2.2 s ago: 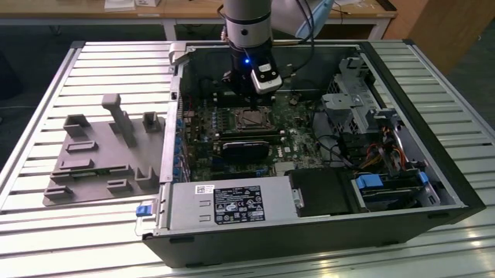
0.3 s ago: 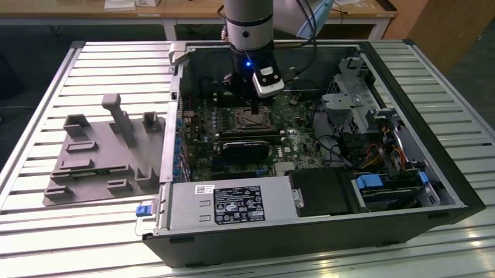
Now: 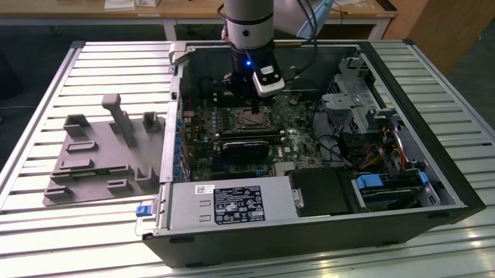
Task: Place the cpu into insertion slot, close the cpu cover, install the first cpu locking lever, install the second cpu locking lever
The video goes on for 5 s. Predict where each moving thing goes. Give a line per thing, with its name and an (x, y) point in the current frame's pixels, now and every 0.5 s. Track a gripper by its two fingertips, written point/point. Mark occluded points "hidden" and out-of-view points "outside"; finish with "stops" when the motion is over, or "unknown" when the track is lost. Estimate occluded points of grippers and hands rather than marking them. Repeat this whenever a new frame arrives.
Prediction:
gripper: (256, 115)/(256, 115) (256, 116)/(256, 116) (256, 118)/(256, 118) (255, 120)/(255, 120) (254, 121)/(254, 121) (252, 123)/(252, 123) (252, 125)/(252, 125) (252, 126)/(252, 126) (253, 128)/(252, 128) stops

